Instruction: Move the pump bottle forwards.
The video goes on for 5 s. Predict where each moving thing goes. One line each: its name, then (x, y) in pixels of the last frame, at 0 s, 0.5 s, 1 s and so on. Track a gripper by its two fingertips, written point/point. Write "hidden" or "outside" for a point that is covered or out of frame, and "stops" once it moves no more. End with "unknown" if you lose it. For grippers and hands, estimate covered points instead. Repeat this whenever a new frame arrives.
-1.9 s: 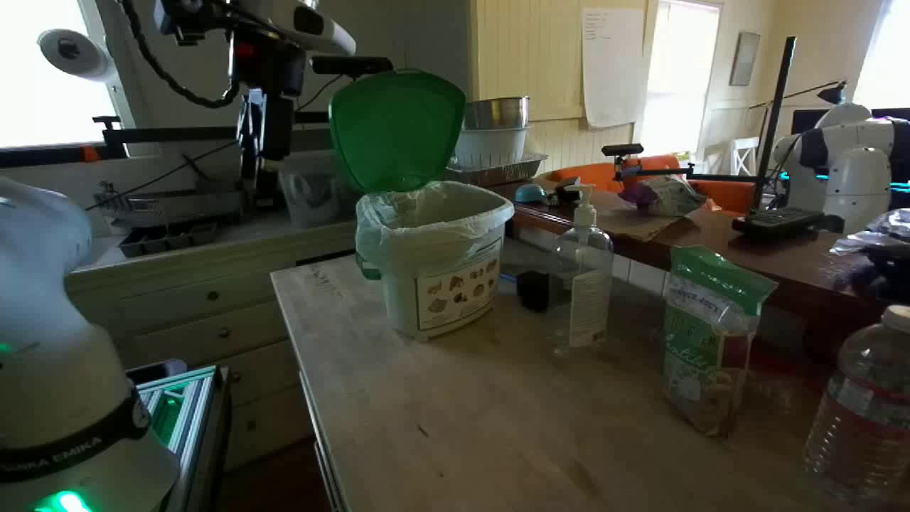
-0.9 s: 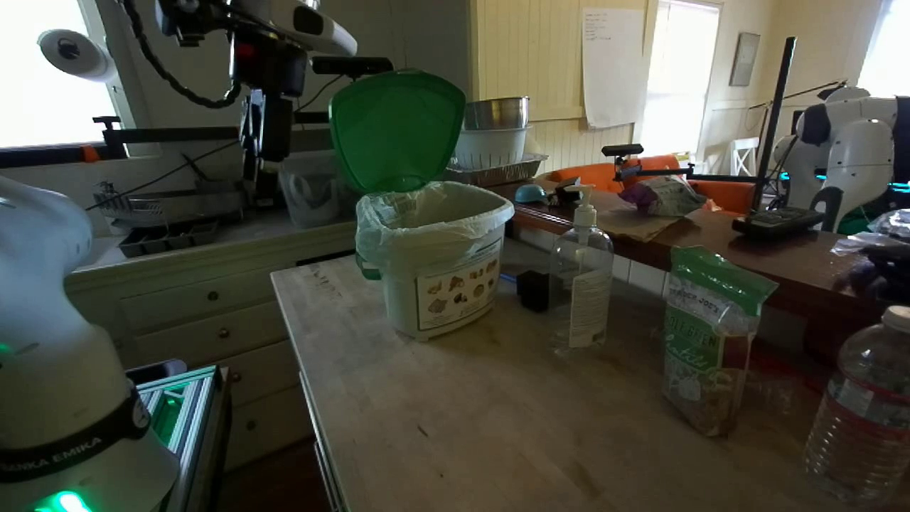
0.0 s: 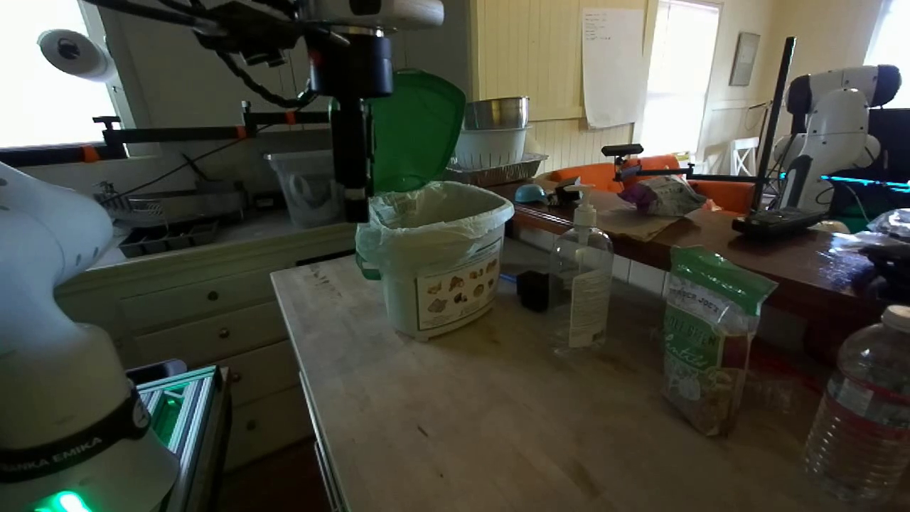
gripper: (360, 223)/(366, 200) (451, 224)/(450, 200) (469, 223)/(468, 199) (490, 236)/(510, 204) (552, 234)/(570, 198) (580, 227)/(593, 192) (583, 221)/(592, 187) (587, 219)/(595, 186) (596, 215)/(603, 181) (600, 217)/(602, 186) (599, 217)/(598, 205)

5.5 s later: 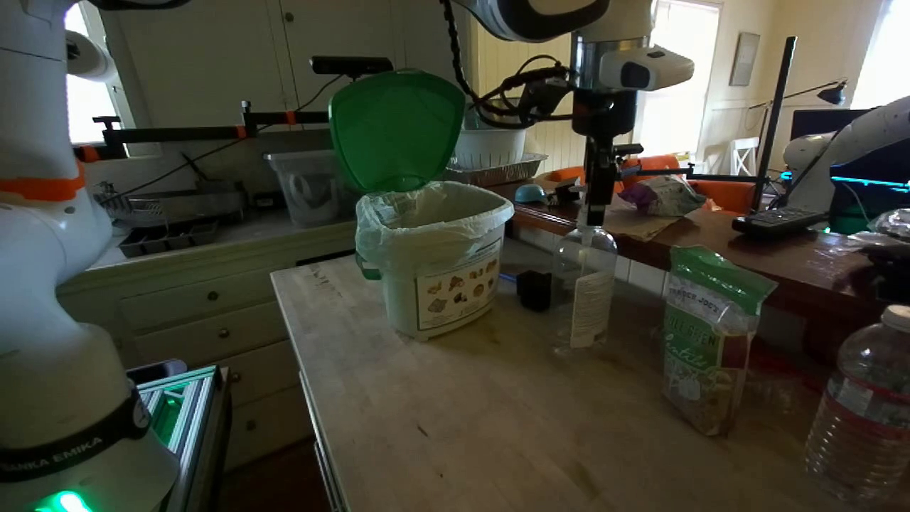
clear pump bottle: (584, 282) (583, 282) (576, 281) (553, 283) (526, 286) (508, 286) (493, 286) (486, 286) (479, 286) stops
gripper: (596, 225)/(593, 210) (596, 230)/(592, 213) (591, 230)/(588, 220) (556, 233)/(557, 226) (535, 231)/(539, 226) (507, 228)/(515, 225) (487, 230)/(497, 226) (474, 232)/(487, 227) (466, 231)/(479, 226) stops

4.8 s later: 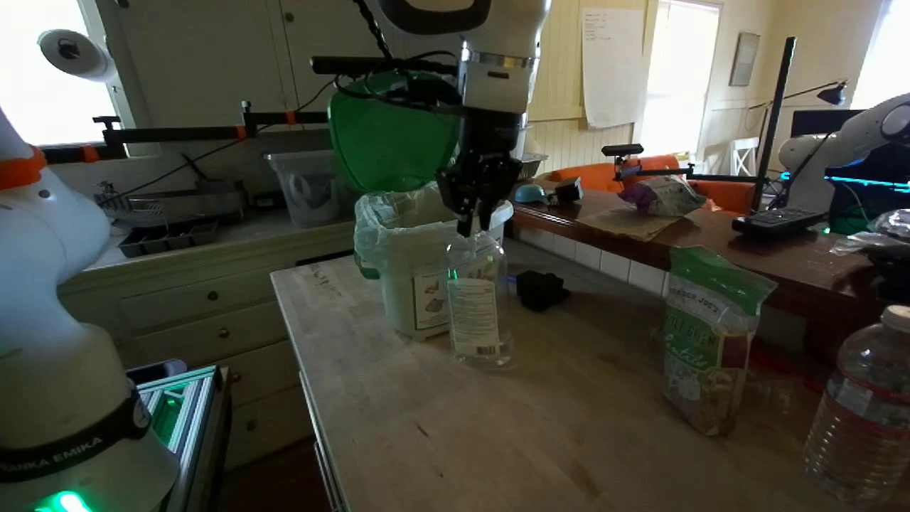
gripper: (464, 236)/(480, 230) (457, 234)/(475, 229) (455, 233)/(472, 228) (456, 236)/(475, 231) (455, 236)/(474, 231) (456, 238)/(475, 233) (436, 257)/(477, 246) (439, 261)/(471, 252) (437, 259)/(465, 250) (437, 256)/(463, 248) (437, 255)/(483, 240)

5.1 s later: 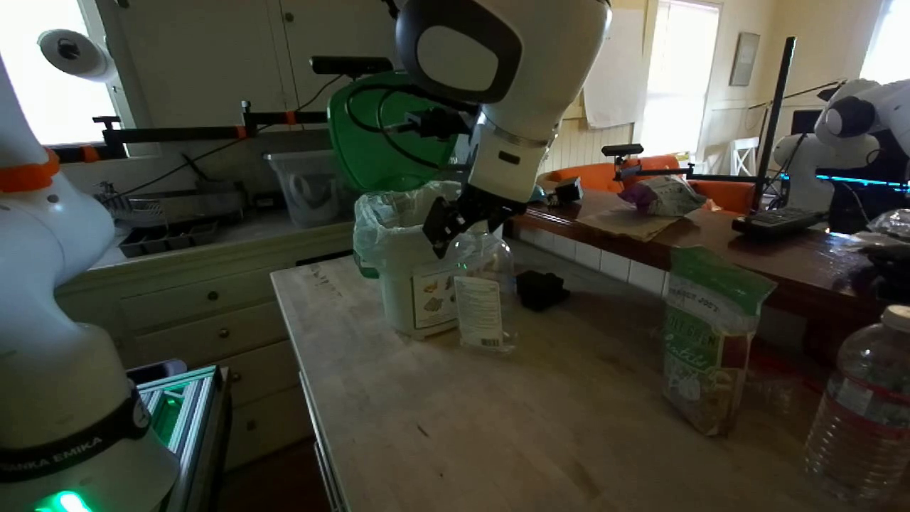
gripper: (439, 255)/(484, 240) (450, 248)/(493, 231) (471, 252)/(507, 230) (509, 240)/(537, 214) (520, 194)/(540, 167) (515, 169)/(520, 159) (505, 177)/(506, 176) (498, 181)/(499, 180) (487, 184)/(487, 183) (475, 188)/(475, 188) (472, 190)/(472, 189)

